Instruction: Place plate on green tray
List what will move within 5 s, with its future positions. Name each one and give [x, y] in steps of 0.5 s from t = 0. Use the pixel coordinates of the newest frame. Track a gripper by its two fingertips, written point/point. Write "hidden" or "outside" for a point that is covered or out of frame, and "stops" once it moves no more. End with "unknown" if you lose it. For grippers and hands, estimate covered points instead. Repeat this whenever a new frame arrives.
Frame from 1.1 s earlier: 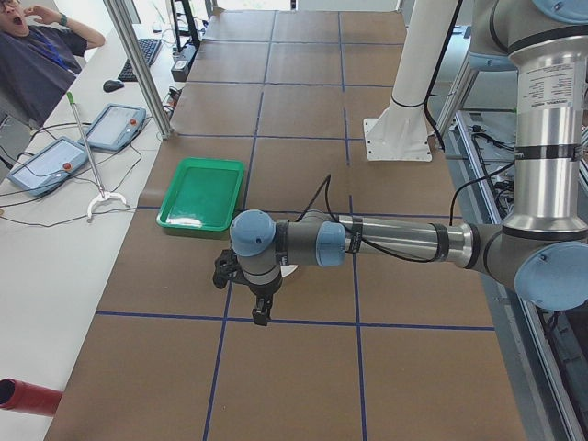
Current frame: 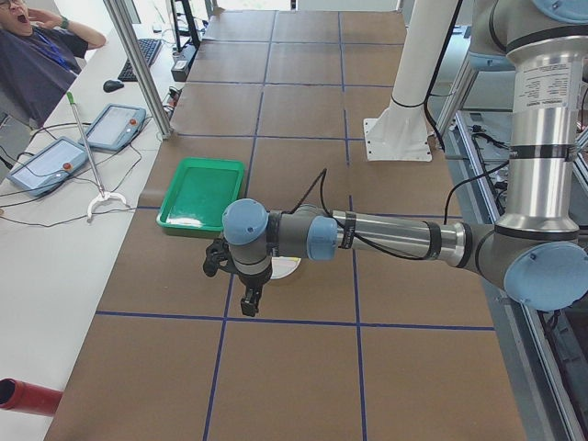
white plate with yellow utensil: [275, 255] [275, 255] [275, 255] [275, 255] [275, 255] [275, 255] [274, 246] [272, 230] [259, 210] [231, 188] [218, 188]
black robot gripper: [248, 316]/[251, 311] [253, 309]/[255, 304] [258, 303]/[260, 297] [264, 299]/[266, 293] [266, 295]/[267, 289] [266, 290]/[267, 285] [264, 282]/[265, 276] [261, 266]/[262, 262] [248, 245]/[249, 240] [220, 218]/[221, 213] [209, 215]/[209, 210]

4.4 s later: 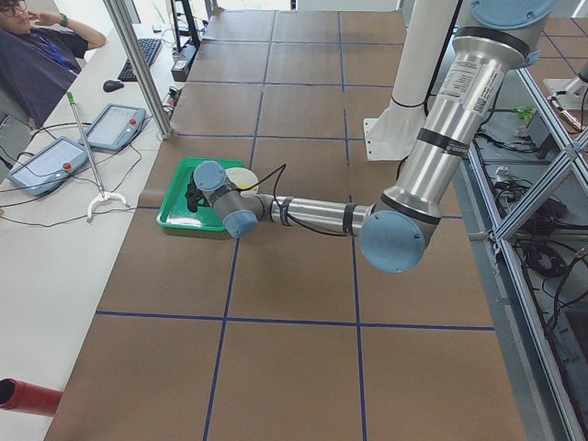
white plate with yellow utensil: [234, 187] [221, 188] [208, 189] [202, 190] stops
black robot gripper: [222, 219]/[223, 214] [211, 216]/[212, 211] [200, 213]/[201, 208] [199, 213]/[200, 208] [206, 216]/[207, 211] [212, 222]/[213, 217] [224, 250]/[225, 245] [241, 297]/[244, 293] [245, 320]/[248, 315] [240, 327]/[243, 322] [237, 331]/[240, 325]

